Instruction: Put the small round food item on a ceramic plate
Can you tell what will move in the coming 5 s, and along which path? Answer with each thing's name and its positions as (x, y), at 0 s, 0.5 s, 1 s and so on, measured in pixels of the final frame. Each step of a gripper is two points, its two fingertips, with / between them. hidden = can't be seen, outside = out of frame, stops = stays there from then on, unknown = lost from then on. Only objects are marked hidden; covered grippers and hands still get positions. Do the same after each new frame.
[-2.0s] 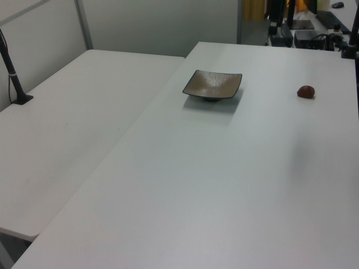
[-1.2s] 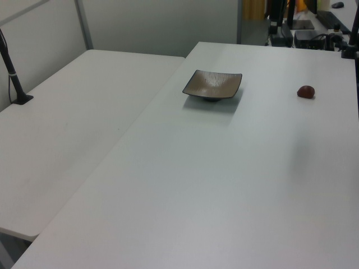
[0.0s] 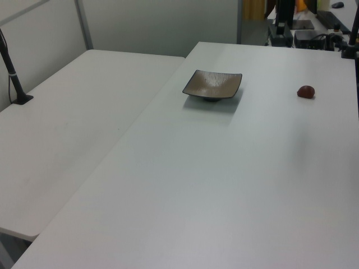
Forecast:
small round dark brown food item: (306, 92) (306, 92) (306, 92) (306, 92) (306, 92) (306, 92) (306, 92) (306, 91) (304, 87) (292, 57) (279, 31)
gripper: (279, 27)/(280, 35) (286, 22)/(283, 31) (298, 38)/(293, 47) (305, 55)/(299, 64) (308, 71)/(301, 80) (309, 80)/(302, 90) (312, 85)/(307, 95) (311, 91)/(309, 97) (309, 91)/(308, 93) (296, 62)/(296, 64) (283, 36)/(283, 37)

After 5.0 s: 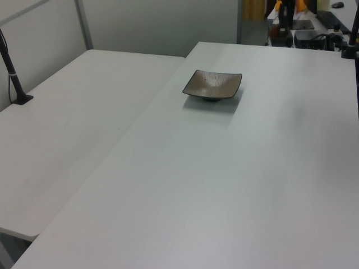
small round dark brown food item: (279, 31) (267, 36) (247, 42) (228, 58) (219, 74) (215, 81) (211, 86) (209, 89) stops
gripper: (283, 36)/(283, 37) (271, 40)/(271, 42) (248, 44)/(248, 46) (231, 62)/(230, 64) (222, 78)/(221, 80) (218, 85)/(217, 87) (216, 88)/(215, 92) (216, 86)/(214, 95) (214, 76)/(211, 88) (239, 36)/(236, 46) (274, 15)/(270, 22)

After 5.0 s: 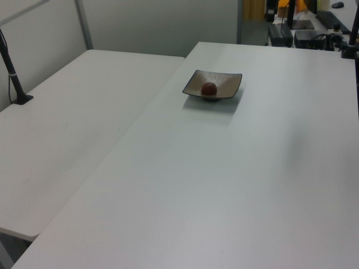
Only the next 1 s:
gripper: (274, 15)/(270, 22) (280, 29)/(277, 37) (272, 36)/(269, 44)

